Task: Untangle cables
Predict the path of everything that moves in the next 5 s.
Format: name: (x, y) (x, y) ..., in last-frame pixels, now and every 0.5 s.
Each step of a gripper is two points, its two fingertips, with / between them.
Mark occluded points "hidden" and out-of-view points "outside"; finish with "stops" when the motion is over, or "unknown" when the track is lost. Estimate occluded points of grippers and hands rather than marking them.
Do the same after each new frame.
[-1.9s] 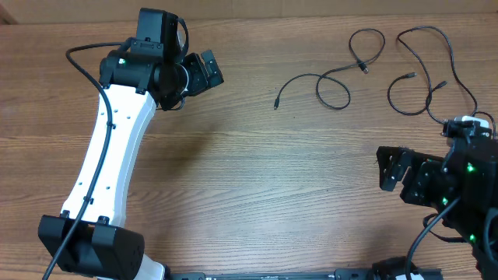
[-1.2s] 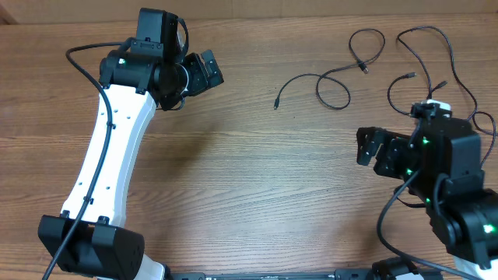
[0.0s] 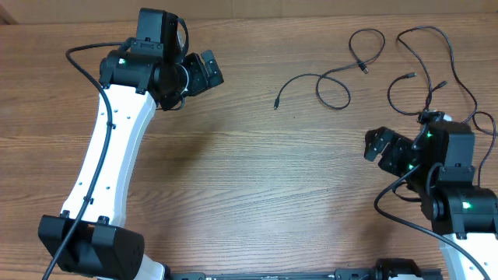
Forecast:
robot's right gripper: (368, 136)/(404, 153) (367, 134)/(403, 151) (360, 141)/(395, 159) (361, 141)/(397, 158) (376, 144)/(412, 158) (373, 147)/(409, 153) (373, 151)/(408, 154) (373, 153)/(407, 154) (372, 152)/(407, 153) (365, 152)/(399, 154) (360, 156)/(397, 156)

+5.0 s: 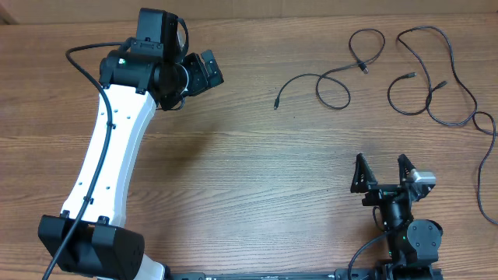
robot's left gripper: (185, 93)/(220, 75) (185, 93)/(220, 75) (185, 93)/(220, 75) (185, 93)/(220, 75) (185, 93)/(220, 75) (185, 93)/(220, 75) (184, 86)/(220, 70) (127, 83)/(175, 74) (61, 170)/(122, 156) (40, 246)/(103, 223) outside

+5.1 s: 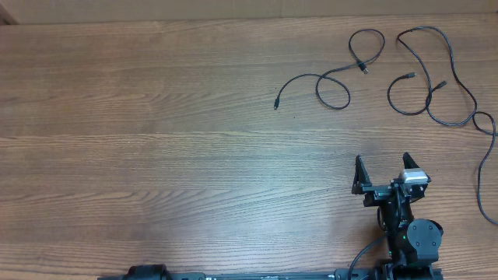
robot's left gripper: outside outside outside outside (75, 192)/(114, 170) (105, 167)/(147, 155) (117, 169)/(159, 161) (119, 168)/(162, 162) stops

